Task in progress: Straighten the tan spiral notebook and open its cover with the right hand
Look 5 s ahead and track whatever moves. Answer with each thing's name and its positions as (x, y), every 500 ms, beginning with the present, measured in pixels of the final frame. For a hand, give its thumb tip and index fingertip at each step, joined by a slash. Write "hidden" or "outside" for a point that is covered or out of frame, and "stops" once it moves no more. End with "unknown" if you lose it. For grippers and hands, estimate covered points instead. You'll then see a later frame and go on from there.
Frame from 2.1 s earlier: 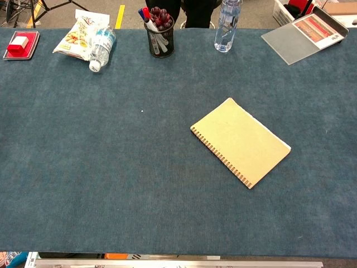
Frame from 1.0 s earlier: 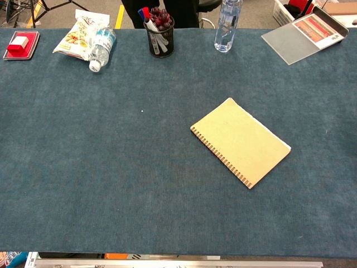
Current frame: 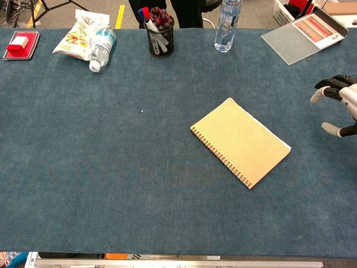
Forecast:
five-fingered robot hand: (322, 125)/(312, 102) (310, 130)/(300, 108) (297, 134)/(286, 114) (291, 136)/(280, 116) (287, 138)/(276, 119) (281, 144)/(269, 125) (277, 147)/(265, 127) (284, 144)/(271, 124) (292, 142)/(279, 123) (288, 144)/(275, 125) (282, 149)/(269, 131)

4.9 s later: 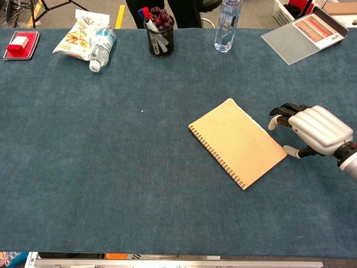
tan spiral notebook: (237, 142) (231, 144) (225, 146) (221, 147) stops
five-fingered robot hand: (284, 147)/(271, 129) (276, 155)/(261, 138) (267, 164)/(252, 146) (261, 170)/(245, 152) (261, 171)/(244, 153) (269, 162)/(252, 142) (272, 161)/(252, 138) (268, 160)/(246, 138) (253, 143)/(231, 133) (240, 132)/(216, 127) (226, 127)/(200, 125)

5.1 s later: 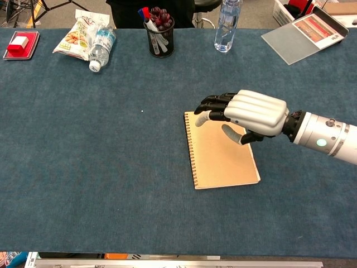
tan spiral notebook: (220, 147) (220, 147) (220, 147) (220, 147) (220, 147) (220, 147) (222, 148) (226, 148) (228, 149) (230, 149) (238, 150)
five-fingered robot hand: (223, 126)/(197, 126) (215, 125)/(186, 131) (209, 131)/(182, 137) (209, 135)/(183, 141) (208, 137)/(183, 143) (207, 138)/(184, 144) (212, 138)/(189, 144) (219, 138)/(195, 144) (219, 140)/(194, 146) (217, 142)/(193, 148) (227, 143)/(203, 149)

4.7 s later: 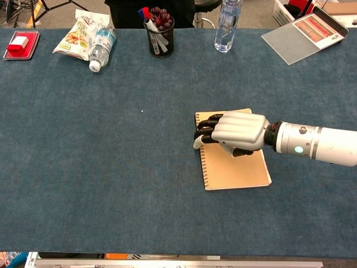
tan spiral notebook: (231, 149) (243, 151) (253, 153) (253, 153) (259, 154) (264, 154) stops
five-fingered robot hand: (219, 142)/(195, 148) (231, 143)/(208, 150) (247, 145)/(223, 151) (241, 146)/(215, 152) (252, 145)/(226, 150) (260, 142)/(234, 147) (271, 129)/(243, 115) (298, 140)/(266, 102) (316, 151)/(283, 111) (325, 152)/(294, 118) (328, 156)/(297, 125)

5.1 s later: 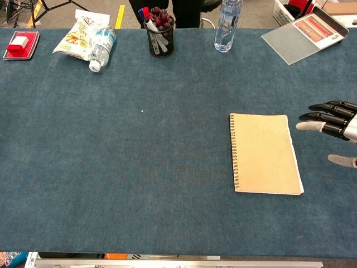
tan spiral notebook: (264, 154) (264, 154) (264, 154) (264, 154) (264, 154) (263, 154) (258, 151) (253, 149) (250, 147) (245, 145) (244, 146)
five-fingered robot hand: (329, 157)/(297, 127) (315, 159)/(285, 132) (308, 161)/(277, 133) (304, 164)/(273, 136) (300, 166)/(269, 138) (297, 166)/(266, 138) (291, 163)/(262, 134) (287, 158)/(259, 129) (284, 157)/(255, 130) (279, 152)/(252, 123) (278, 155)/(250, 128)

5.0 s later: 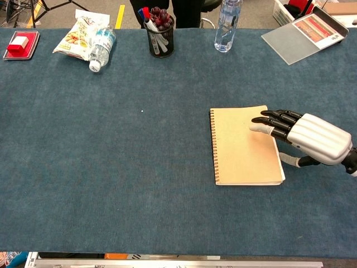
tan spiral notebook: (244, 146) (242, 145) (241, 144) (241, 144) (243, 144) (263, 147) (284, 151) (283, 151) (280, 152) (274, 155) (264, 158)
five-fingered robot hand: (278, 155)/(250, 128) (276, 155)/(249, 129) (274, 153)/(254, 135) (274, 150)/(265, 146) (276, 147)/(268, 145) (298, 146)/(291, 144) (321, 147)/(313, 145) (302, 142)/(292, 142) (278, 142)/(271, 141) (254, 143)/(229, 128) (233, 149)/(209, 134)

